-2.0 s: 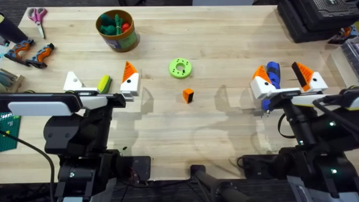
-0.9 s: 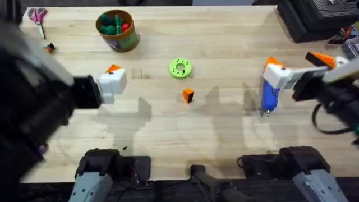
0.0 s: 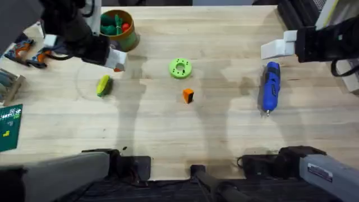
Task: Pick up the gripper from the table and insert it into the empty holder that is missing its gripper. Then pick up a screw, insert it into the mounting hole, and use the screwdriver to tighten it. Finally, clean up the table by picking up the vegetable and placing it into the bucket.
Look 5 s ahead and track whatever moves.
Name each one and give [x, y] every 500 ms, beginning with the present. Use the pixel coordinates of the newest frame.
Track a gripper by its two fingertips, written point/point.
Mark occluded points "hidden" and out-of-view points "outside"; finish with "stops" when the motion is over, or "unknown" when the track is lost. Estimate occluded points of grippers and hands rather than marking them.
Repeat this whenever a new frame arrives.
left gripper: [77, 64]/[117, 71] [83, 75]/[120, 81] [87, 78]/[117, 83] [89, 75]/[115, 81] [78, 55]/[119, 57] [67, 35]/[124, 34] [72, 35]/[131, 31] [91, 57]/[145, 56] [117, 69]/[165, 87] [127, 68]/[174, 95] [133, 72]/[177, 100]

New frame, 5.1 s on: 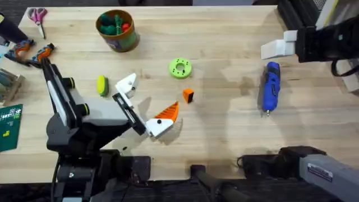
orange gripper fingertip: [188, 95] [188, 95] [188, 95] [188, 95] [188, 95] hidden hidden hidden [194, 87] [196, 69] [187, 64]
left gripper: [135, 73]/[178, 101] [134, 73]/[177, 100] [132, 72]/[177, 99] [126, 71]/[171, 93] [108, 69]/[157, 82] [105, 68]/[154, 81] [105, 68]/[154, 81] [105, 68]/[154, 81] [111, 70]/[158, 86] [124, 73]/[167, 99] [135, 79]/[174, 114]
right gripper: [273, 56]/[310, 54] [257, 60]/[294, 56] [242, 65]/[278, 58] [214, 78]/[248, 69] [185, 98]/[213, 87] [179, 106]/[204, 93] [182, 105]/[201, 95] [186, 101]/[197, 95] [194, 87]/[200, 84] [198, 67]/[203, 68] [187, 60]/[191, 66]

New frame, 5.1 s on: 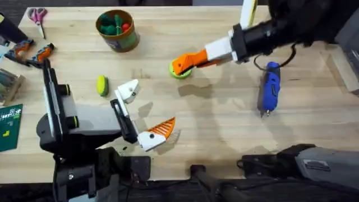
orange gripper fingertip: [185, 63] [176, 80] [166, 90] [160, 93] [155, 91] [151, 91] [150, 88] [144, 86] [139, 84] [137, 82] [136, 82]
left gripper: [137, 80]/[175, 117] [138, 80]/[175, 119] [139, 81]/[176, 120] [140, 81]/[176, 121] [140, 81]/[176, 121] [140, 81]/[176, 120] [140, 81]/[176, 120] [135, 79]/[173, 113] [130, 77]/[171, 107] [128, 76]/[170, 105] [126, 75]/[168, 104]
right gripper: [185, 59]/[188, 65] [183, 77]/[185, 82] [175, 86]/[178, 91] [169, 89]/[172, 94] [165, 86]/[168, 92] [160, 85]/[163, 91] [158, 82]/[162, 89] [152, 81]/[156, 87] [146, 79]/[150, 86] [144, 78]/[148, 85] [142, 77]/[146, 85]

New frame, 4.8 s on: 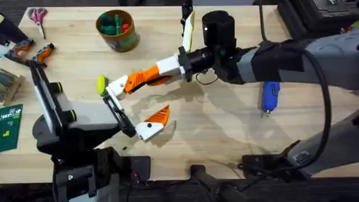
orange gripper fingertip: [136, 81] [135, 82] [131, 87] [131, 87] [133, 88] [137, 91] [140, 92] [143, 93] stops
left gripper: [127, 76]/[169, 104] [125, 75]/[168, 103] [129, 76]/[170, 108] [129, 76]/[170, 107] [131, 77]/[171, 110] [136, 79]/[174, 116] [148, 84]/[175, 120] [161, 90]/[176, 122] stops
right gripper: [142, 77]/[146, 84] [141, 78]/[145, 85] [136, 82]/[140, 90] [136, 82]/[140, 90] [137, 84]/[141, 91] [136, 88]/[141, 96] [142, 84]/[147, 92] [150, 77]/[155, 87] [168, 56]/[172, 67] [178, 54]/[194, 59] [190, 75]/[209, 67]

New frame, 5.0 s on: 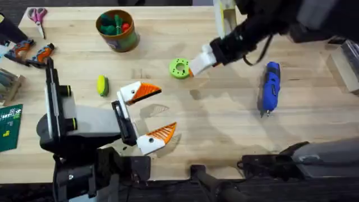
right gripper: [190, 75]/[209, 67] [193, 79]/[212, 71] [185, 78]/[203, 69] [178, 81]/[195, 71] [177, 82]/[193, 71] [177, 79]/[191, 70] [178, 79]/[190, 70] [179, 78]/[189, 71] [181, 76]/[187, 71] [183, 74]/[186, 71] [182, 63]/[185, 61]

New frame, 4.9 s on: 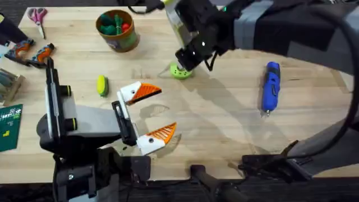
right gripper: [182, 66]/[186, 64] [179, 52]/[183, 49] [160, 67]/[163, 65] [141, 82]/[144, 80] [130, 91]/[133, 90] [131, 91]/[134, 90] stops

